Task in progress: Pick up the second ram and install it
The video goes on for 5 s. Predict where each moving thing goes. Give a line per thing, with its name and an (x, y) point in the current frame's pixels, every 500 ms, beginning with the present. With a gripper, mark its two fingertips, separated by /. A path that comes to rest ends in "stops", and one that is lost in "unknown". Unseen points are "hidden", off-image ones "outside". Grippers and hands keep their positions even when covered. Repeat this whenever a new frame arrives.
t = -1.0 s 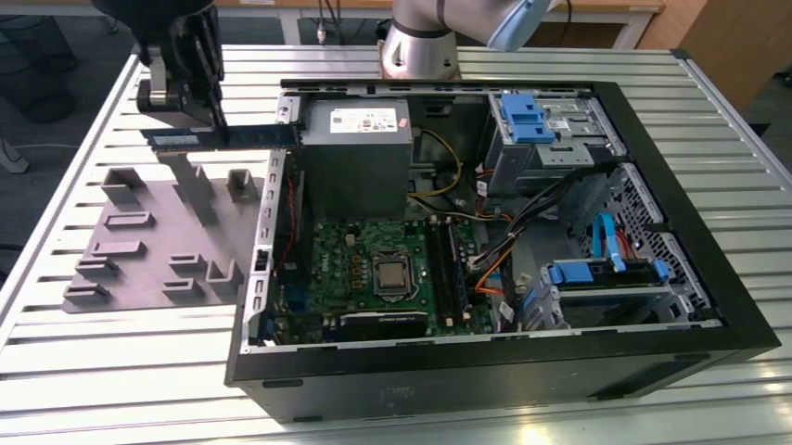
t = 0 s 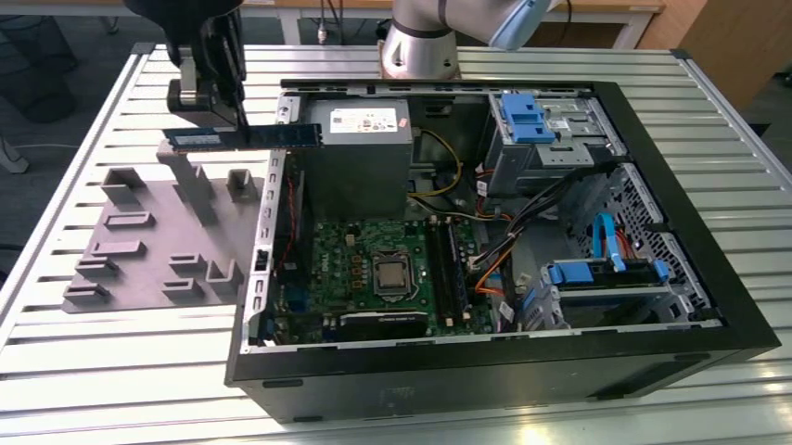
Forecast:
blue RAM stick: (244, 137) (256, 137) (267, 137) (279, 137) (291, 137) (303, 137) (312, 136) (325, 136) (338, 136) (352, 136) (368, 136)
gripper: (236, 143)/(235, 146) (247, 142)/(246, 146) (259, 142)/(258, 146) (270, 142)/(270, 145) (282, 142)/(281, 145) (293, 142)/(293, 145) (304, 142)/(304, 145) (318, 141)/(318, 145) (332, 141)/(332, 144) (345, 141)/(345, 144) (358, 141)/(358, 144)

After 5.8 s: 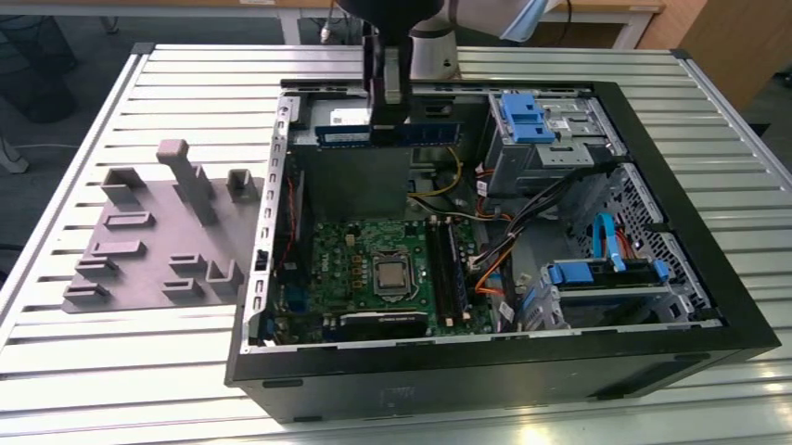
blue RAM stick: (387, 136) (400, 136) (412, 136) (424, 136) (436, 136) (446, 136) (451, 136) stops
gripper: (378, 140)/(378, 144) (390, 140)/(390, 143) (402, 140)/(403, 143) (414, 140)/(415, 143) (427, 140)/(428, 143) (439, 140)/(439, 143) stops

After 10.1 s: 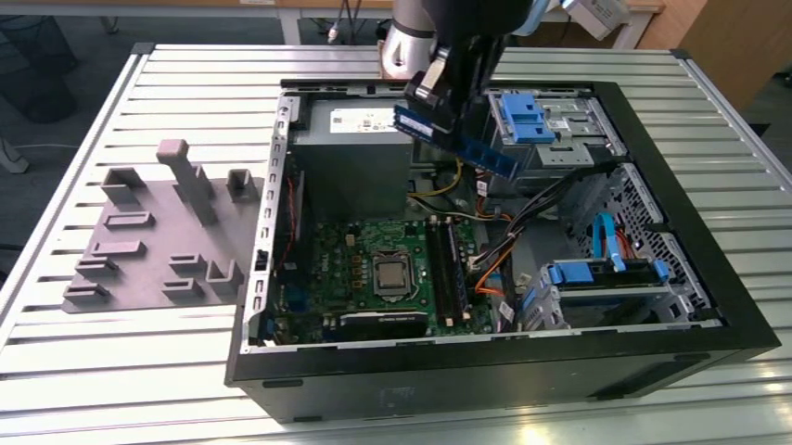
blue RAM stick: (455, 142) (455, 144) (455, 145) (455, 147) (454, 149) (454, 151) (454, 153) (454, 155) (453, 157) stops

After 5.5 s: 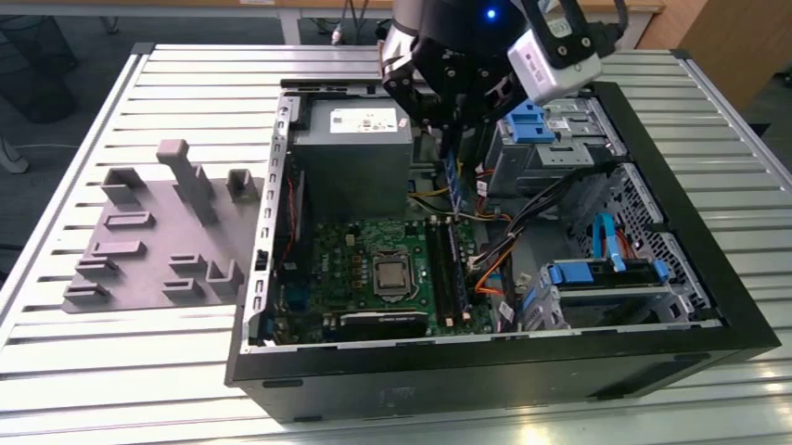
blue RAM stick: (450, 162) (450, 168) (450, 173) (450, 179) (450, 186) (450, 191) (450, 192) (450, 192) (450, 194) (449, 199) (447, 205)
gripper: (446, 154)/(442, 154) (447, 157)/(443, 157) (447, 162)/(443, 162) (447, 166)/(443, 166) (447, 170)/(443, 170) (446, 176)/(442, 176) (446, 176)/(442, 176) (446, 176)/(442, 176) (445, 177)/(441, 177) (443, 183)/(439, 183) (443, 187)/(439, 187)

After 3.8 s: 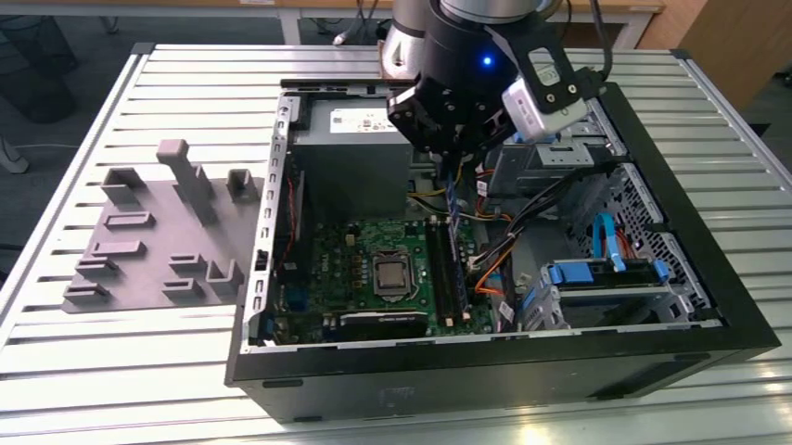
blue RAM stick: (450, 192) (449, 197) (448, 203) (447, 208) (446, 214) (447, 221) (447, 226) (447, 229) (447, 233) (448, 236) (448, 241)
gripper: (446, 176)/(442, 176) (444, 181)/(440, 181) (443, 185)/(439, 185) (442, 190)/(438, 190) (440, 195)/(436, 195) (439, 200)/(436, 200) (440, 203)/(436, 203) (439, 207)/(436, 208) (439, 211)/(436, 211) (441, 214)/(438, 214) (441, 217)/(437, 217)

